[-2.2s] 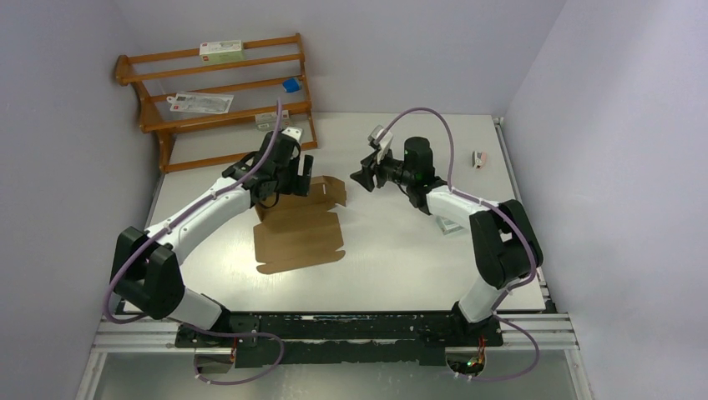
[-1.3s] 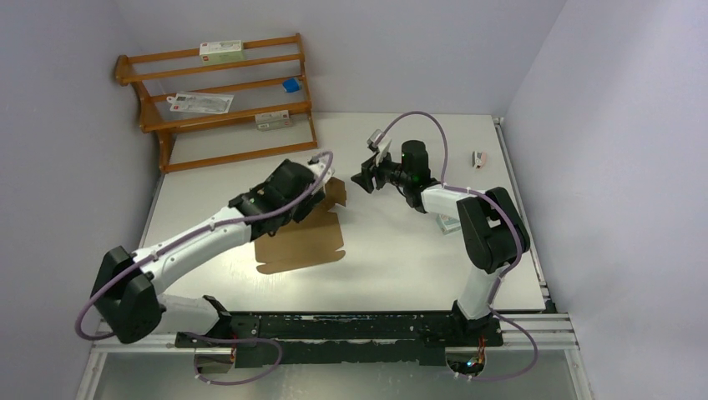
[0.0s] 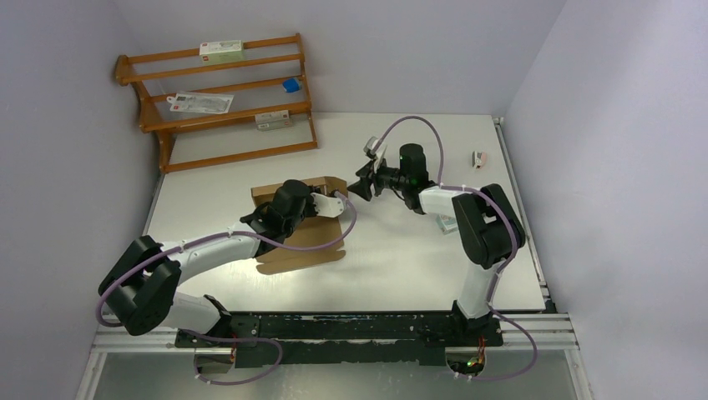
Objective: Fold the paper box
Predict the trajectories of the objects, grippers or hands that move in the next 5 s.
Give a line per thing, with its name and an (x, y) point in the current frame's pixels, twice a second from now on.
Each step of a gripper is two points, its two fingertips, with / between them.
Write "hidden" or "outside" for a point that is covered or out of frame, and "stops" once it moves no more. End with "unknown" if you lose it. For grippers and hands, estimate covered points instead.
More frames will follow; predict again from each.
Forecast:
brown cardboard box: (300, 224) (299, 224) (298, 225) (295, 228) (294, 229) (294, 230) (299, 232) (306, 235) (308, 235) (313, 235) (317, 235)
robot's left gripper: (300, 186)/(301, 188) (301, 186)/(301, 187) (302, 187)/(302, 188) (302, 188)/(302, 189) (303, 189)/(303, 189) (303, 191)/(303, 191) (305, 194)/(305, 194) (309, 198)/(309, 198) (309, 198)/(309, 199) (312, 199)/(312, 199) (309, 182)/(315, 192)
robot's right gripper: (348, 187)/(355, 174) (349, 190)/(356, 176) (343, 187)/(349, 174) (337, 194)/(340, 182) (333, 203)/(335, 189) (328, 210)/(333, 194) (328, 207)/(336, 193) (323, 201)/(333, 188) (325, 199)/(332, 190) (330, 194)/(333, 191) (332, 192)/(334, 190)

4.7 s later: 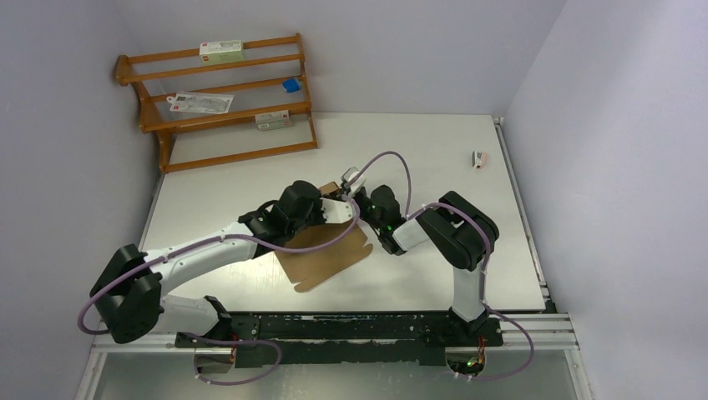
robot's left gripper: (314, 199)/(314, 200) (306, 163)/(321, 181) (316, 171)/(332, 182) (325, 178)/(338, 184) (325, 186)/(334, 190) (326, 187)/(334, 190) (326, 187)/(334, 190) (328, 185)/(335, 189) stops

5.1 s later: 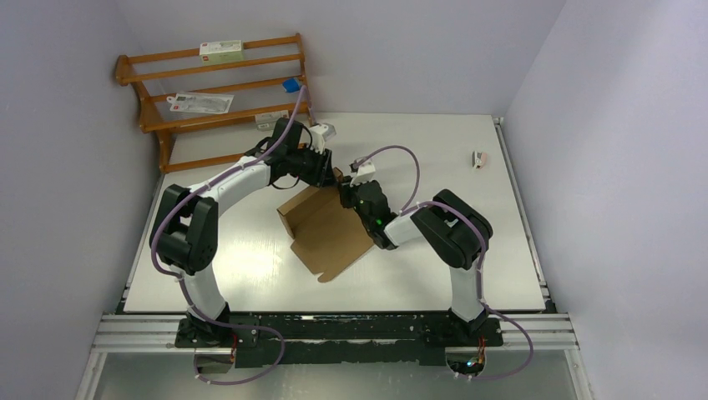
brown cardboard box: (327, 227) (329, 229) (331, 232) (331, 232) (332, 230) (331, 229) (329, 228) (327, 218) (312, 217) (306, 223) (309, 224)
robot's left gripper: (331, 182)/(338, 186) (328, 187)/(336, 191) (312, 180)/(330, 189) (307, 173)/(329, 189) (311, 197)/(327, 212) (306, 195)/(312, 201) (306, 194)/(309, 198) (293, 191)/(293, 192) (269, 218)/(270, 218) (282, 238)/(283, 238) (282, 244)/(290, 237)
robot's right gripper: (339, 182)/(344, 181) (336, 189)/(352, 183) (341, 185)/(367, 175) (369, 182)/(396, 181) (388, 197)/(414, 204) (397, 197)/(422, 206) (398, 196)/(423, 206) (400, 195)/(425, 205) (400, 185)/(425, 193) (388, 193)/(414, 197) (375, 193)/(402, 188)

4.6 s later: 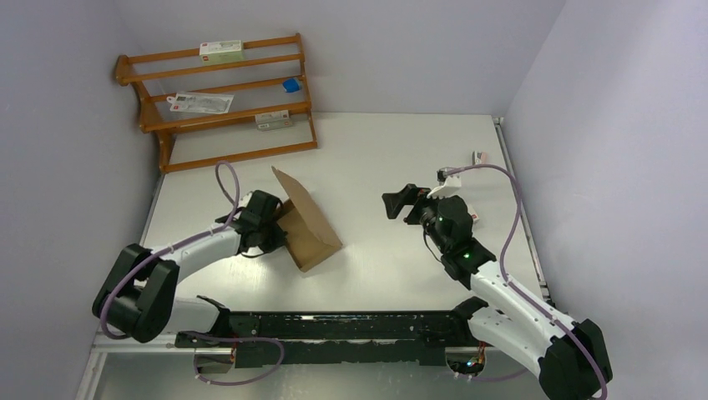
brown cardboard box: (306, 223) (311, 224) (314, 224) (315, 226) (316, 227) (323, 228) (330, 229) (332, 230) (331, 229) (327, 220) (319, 201)
robot's left gripper: (285, 242)/(286, 241) (275, 239)/(291, 227) (251, 192)/(284, 193) (227, 186)/(261, 188) (226, 188)/(260, 190) (232, 191)/(265, 195) (244, 192)/(274, 200) (251, 194)/(278, 202) (254, 201)/(281, 208) (252, 194)/(280, 202) (256, 176)/(283, 186)
robot's right gripper: (385, 194)/(411, 195) (371, 194)/(398, 188) (344, 209)/(370, 189) (325, 219)/(340, 203) (331, 204)/(331, 204) (331, 182)/(331, 181) (337, 196)/(336, 182) (365, 190)/(367, 168) (350, 184)/(349, 170) (350, 177)/(350, 175) (357, 180)/(358, 173)

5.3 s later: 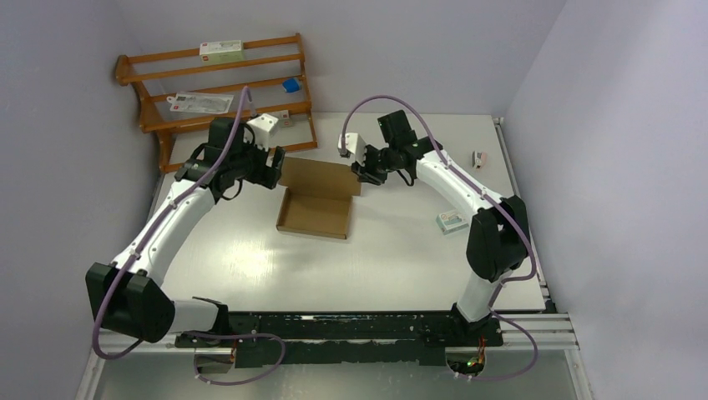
brown cardboard box: (317, 198) (317, 199) (317, 199) (317, 200) (316, 201) (314, 200) (312, 200) (314, 206) (315, 213) (316, 218) (316, 222)
robot's left gripper: (255, 163)/(281, 174) (262, 155)/(277, 166) (270, 161)/(281, 172) (272, 173)/(278, 180) (277, 176)/(279, 179) (279, 176)/(279, 176) (275, 177)/(276, 177) (282, 179)/(283, 178) (282, 188)/(284, 188) (282, 198)/(284, 197) (281, 216)/(284, 215)
robot's right gripper: (358, 180)/(359, 174) (354, 176)/(355, 174) (354, 176)/(354, 176) (354, 176)/(354, 176) (353, 177)/(353, 177) (352, 172)/(352, 172) (345, 172)/(345, 172) (349, 178)/(349, 178) (350, 188)/(350, 188) (352, 199)/(352, 199) (351, 213)/(353, 213)

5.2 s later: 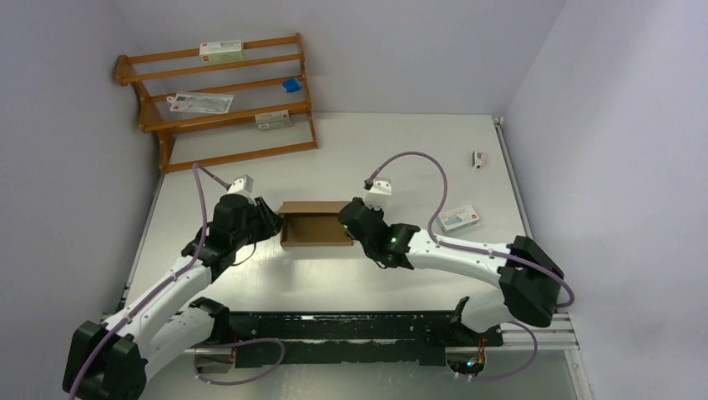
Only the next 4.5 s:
robot's left gripper: (277, 222)/(284, 220) (259, 227)/(282, 220) (264, 195)/(290, 190) (270, 232)/(290, 228) (275, 247)/(289, 244) (284, 243)/(296, 242) (274, 223)/(296, 220) (241, 199)/(274, 196) (228, 204)/(261, 202) (228, 205)/(260, 203)
robot's right gripper: (350, 217)/(358, 218) (343, 215)/(375, 216) (345, 195)/(377, 197) (346, 222)/(375, 222) (349, 238)/(375, 238) (350, 235)/(373, 235) (348, 232)/(376, 219) (332, 266)/(345, 235) (330, 260)/(333, 237) (329, 243)/(329, 241)

